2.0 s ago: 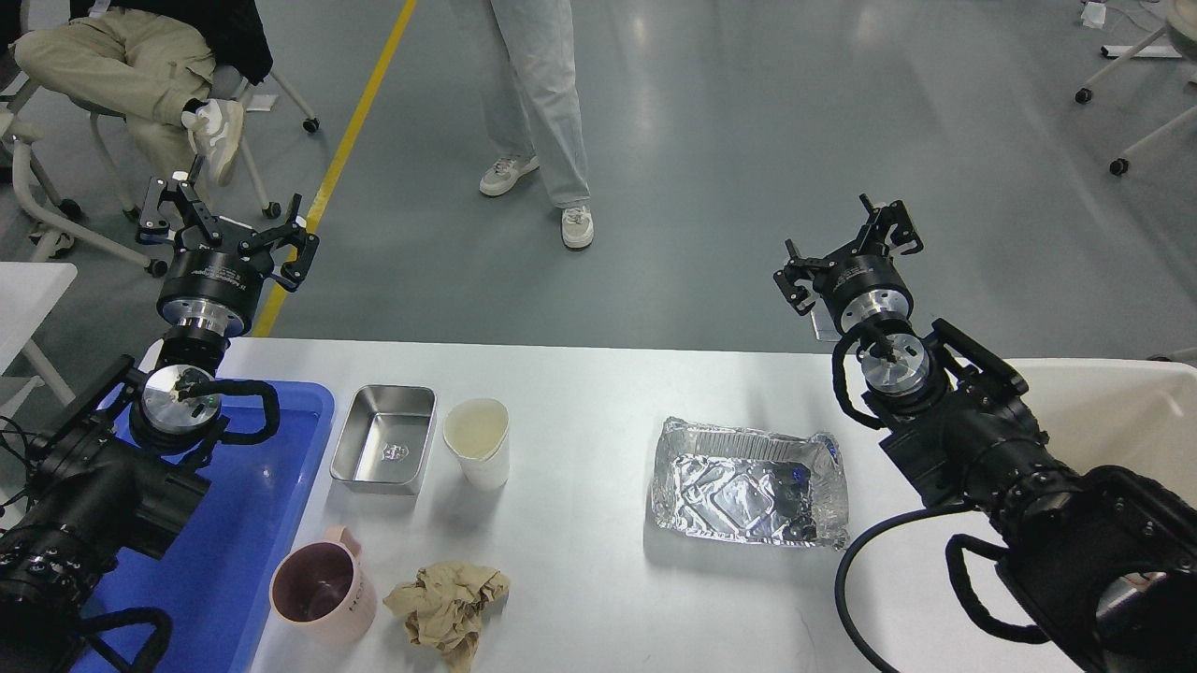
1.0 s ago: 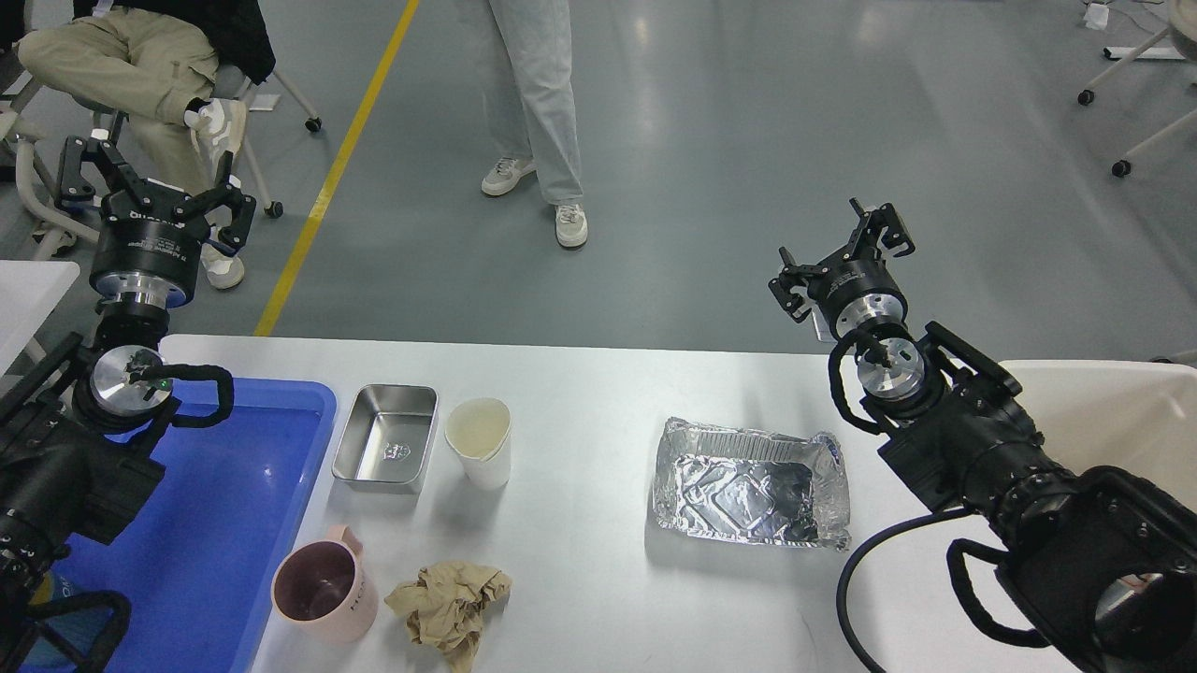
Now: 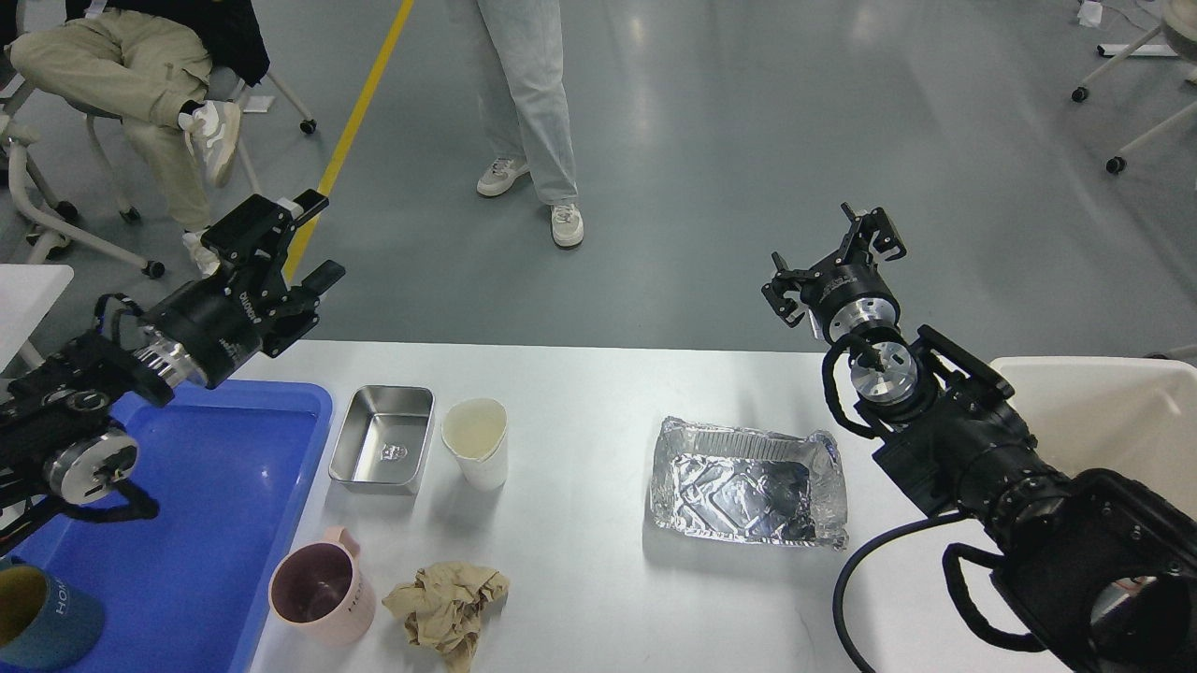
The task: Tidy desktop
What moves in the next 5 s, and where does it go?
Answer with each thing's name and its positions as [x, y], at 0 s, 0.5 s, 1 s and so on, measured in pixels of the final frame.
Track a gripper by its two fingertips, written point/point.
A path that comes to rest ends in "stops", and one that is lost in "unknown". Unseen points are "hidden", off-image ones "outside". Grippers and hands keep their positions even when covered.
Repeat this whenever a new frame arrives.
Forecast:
robot's left gripper: [321, 202]/[333, 265] [214, 232]/[215, 297] [151, 218]/[149, 285] [142, 291]/[126, 357] [184, 391]/[124, 440] [159, 451]/[78, 472] [183, 466]/[116, 472] [118, 489]/[38, 502] [108, 465]/[28, 492] [236, 500]/[172, 511] [272, 540]/[212, 545]
robot's right gripper: [839, 205]/[777, 250] [837, 211]/[775, 255] [837, 221]/[776, 264] [837, 221]/[776, 264] [837, 220]/[776, 264] [836, 227]/[775, 271] [828, 229]/[768, 273] [822, 232]/[762, 276] stops

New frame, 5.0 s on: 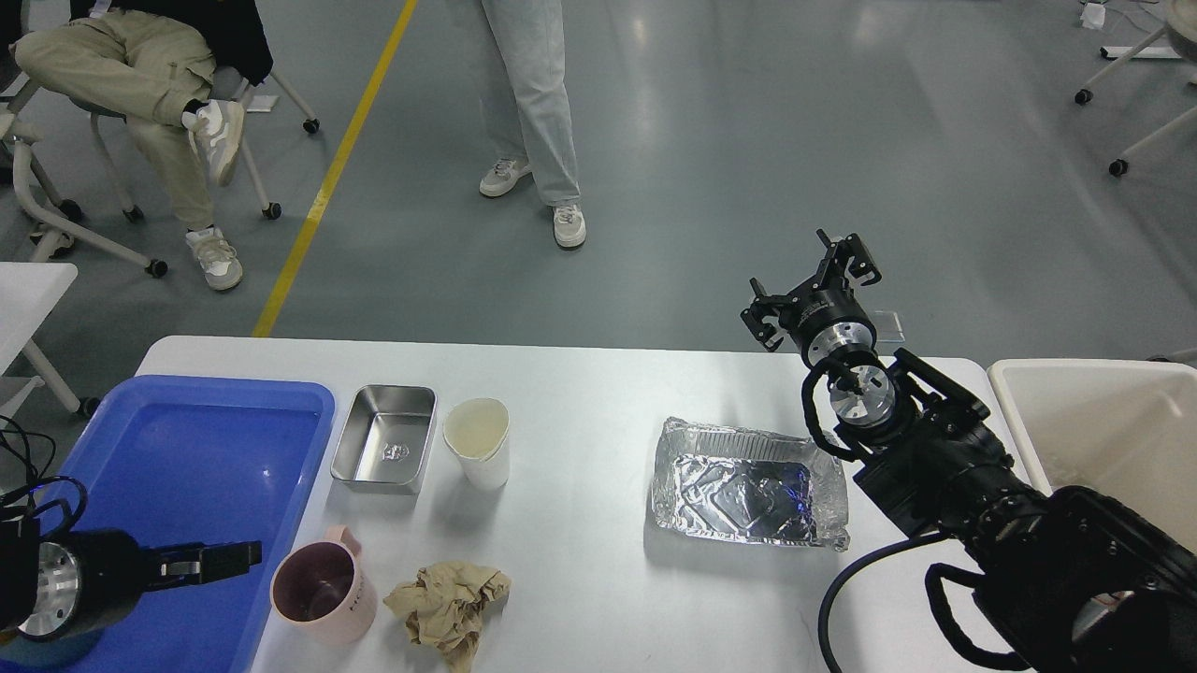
pink mug: [324, 587] [324, 587] [324, 587] [324, 587] [271, 578] [211, 568] [145, 562] [136, 576] [136, 603] [146, 614] [150, 617]
robot's left gripper: [266, 543]/[206, 548] [302, 555]/[244, 559] [321, 561]/[286, 563] [297, 589]/[287, 589] [278, 596]/[278, 596] [206, 570]/[205, 570] [97, 553]/[97, 553] [90, 572]/[89, 572] [93, 605]/[88, 606] [115, 592]/[68, 602] [129, 580]/[53, 597]

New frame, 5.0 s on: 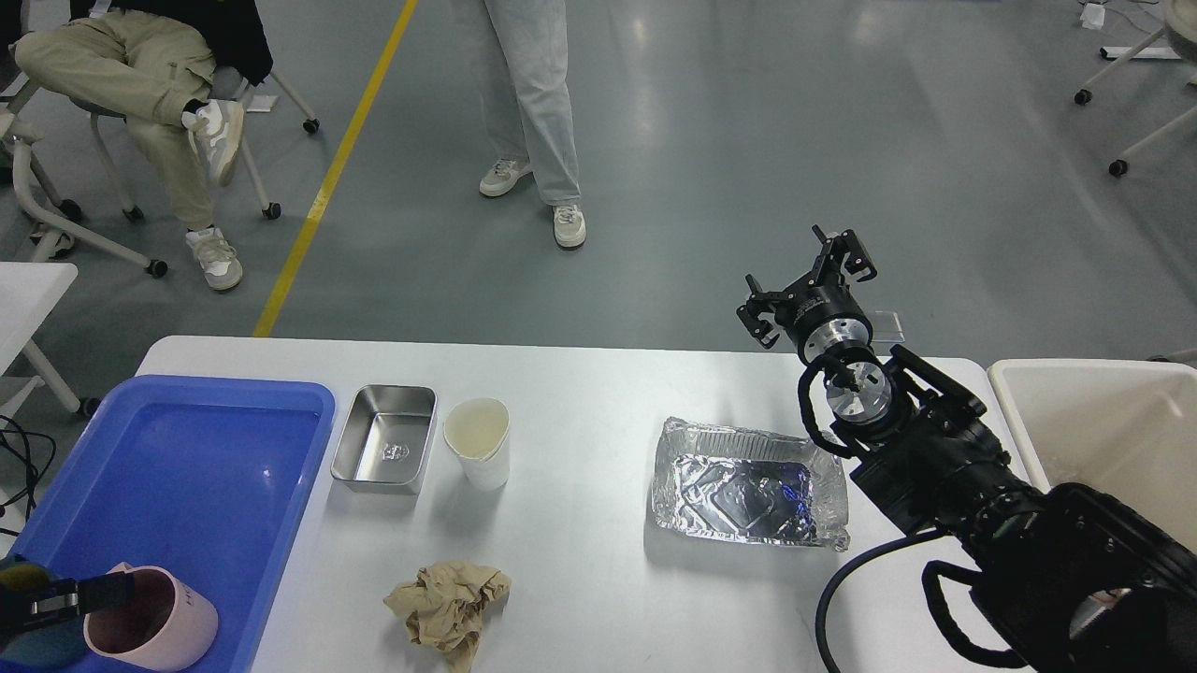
robot's left gripper: [127, 580]/[51, 597] [147, 517]/[67, 532] [101, 324]/[27, 351] [32, 242]/outside [103, 282]/[33, 315] [245, 365]/[184, 390] [317, 391]/[259, 412] [357, 391]/[305, 409] [357, 404]/[309, 421] [358, 423]/[320, 436] [350, 435]/[329, 441]

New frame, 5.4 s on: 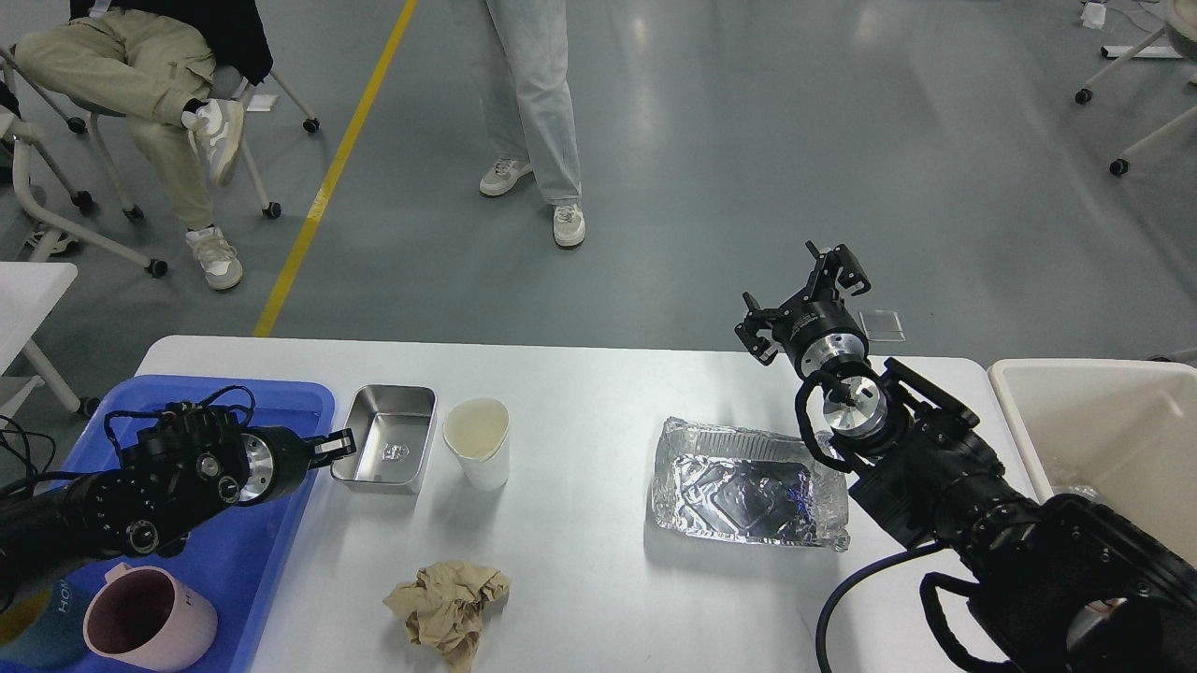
small steel tray: [383, 439] [384, 434] [364, 417] [305, 391] [252, 403] [200, 415] [192, 442] [216, 466] [230, 473] stops
robot's left gripper: [348, 444]/[333, 449] [343, 456]/[343, 456] [342, 446]/[342, 446] [252, 407]/[252, 407] [176, 379]/[175, 379] [131, 431]/[130, 432] [146, 483]/[144, 484] [181, 488]/[164, 495] [169, 434]/[116, 462] [181, 170]/[145, 211] [155, 94]/[196, 170]

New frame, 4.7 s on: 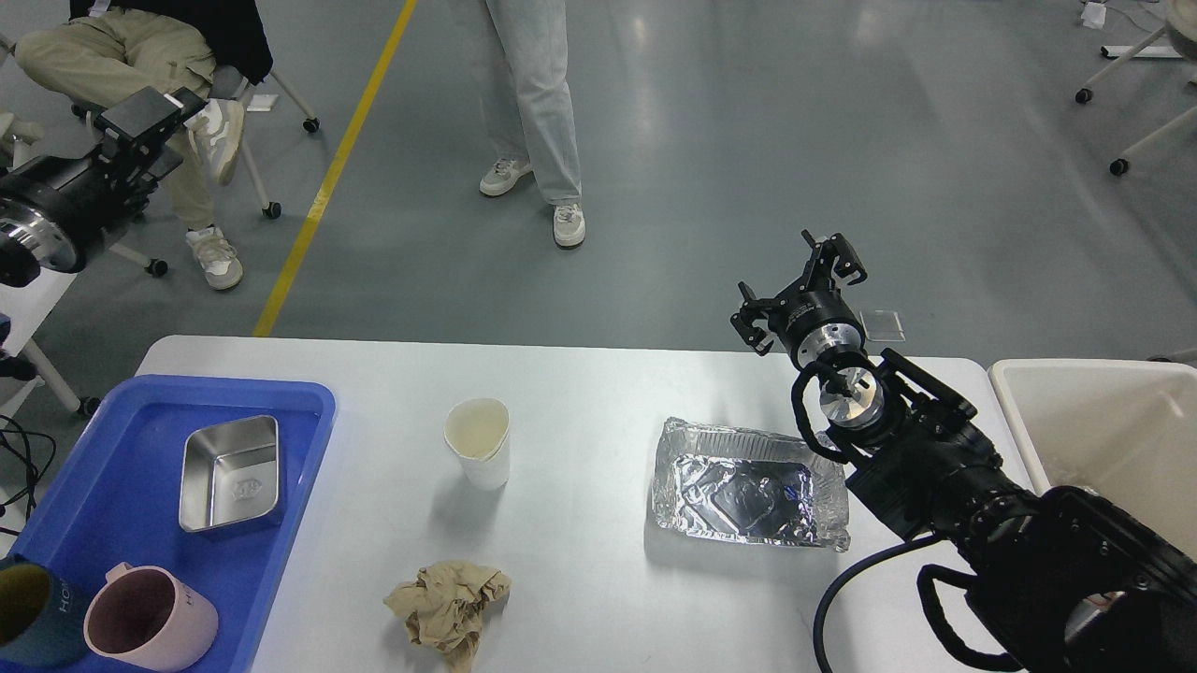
robot's left gripper: [197, 85]/[180, 142] [132, 132]/[196, 200] [153, 177]/[236, 225] [165, 191]/[249, 235] [169, 196]/[253, 240] [169, 197]/[252, 241] [165, 206]/[248, 250] stops
robot's right gripper: [801, 232]/[744, 279] [823, 206]/[763, 253] [857, 184]/[801, 237] [765, 250]/[765, 312] [899, 358]/[940, 392] [1057, 371]/[1117, 388] [1034, 371]/[1093, 381] [894, 409]/[949, 407] [814, 466]/[868, 448] [800, 496]/[852, 474] [785, 509]/[814, 497]

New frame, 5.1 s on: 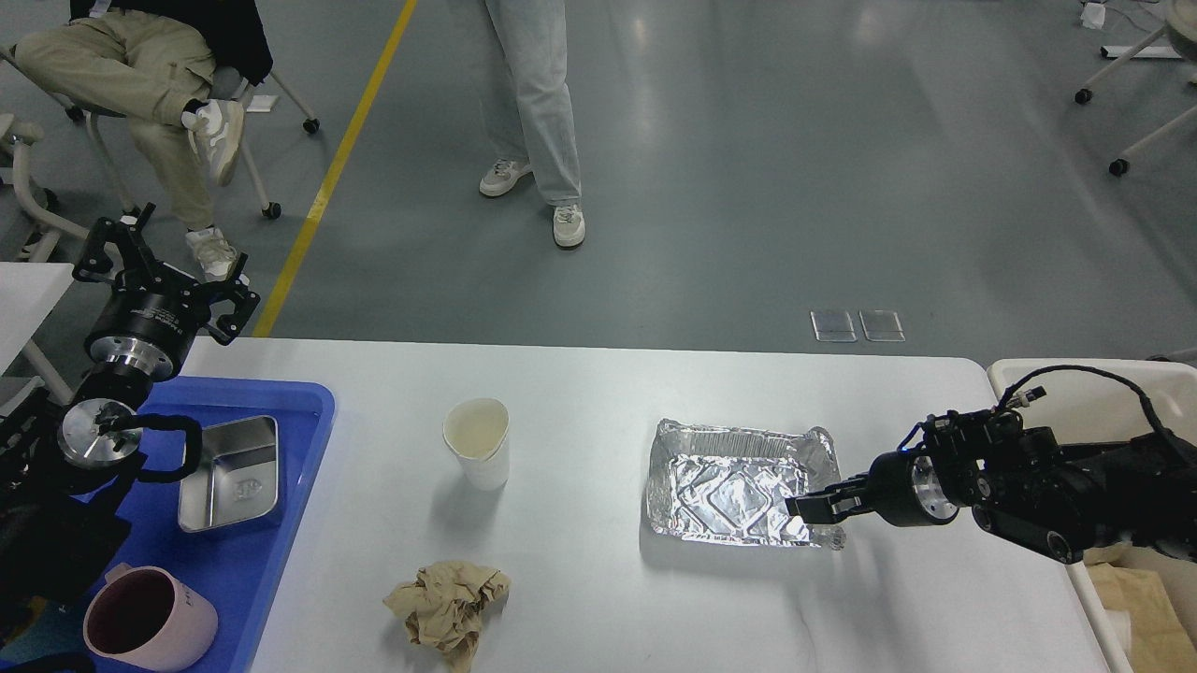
aluminium foil tray: [742, 486] [737, 487] [735, 503] [731, 459] [726, 392] [728, 369] [725, 375] [722, 382] stops
robot's left gripper: [160, 209]/[242, 255] [160, 209]/[242, 255] [160, 209]/[242, 255] [159, 225]/[240, 270] [157, 234]/[237, 279] [157, 210]/[240, 258] [289, 248]/[324, 316] [260, 326]/[254, 386] [171, 300]/[140, 333] [86, 208]/[45, 236] [114, 185]/[94, 227]
robot's right gripper: [785, 504]/[813, 493] [798, 496]/[800, 495] [803, 503]/[803, 503] [807, 448]/[807, 448] [787, 390]/[787, 390] [793, 393]/[793, 393] [791, 400]/[791, 400] [786, 409]/[786, 409] stops

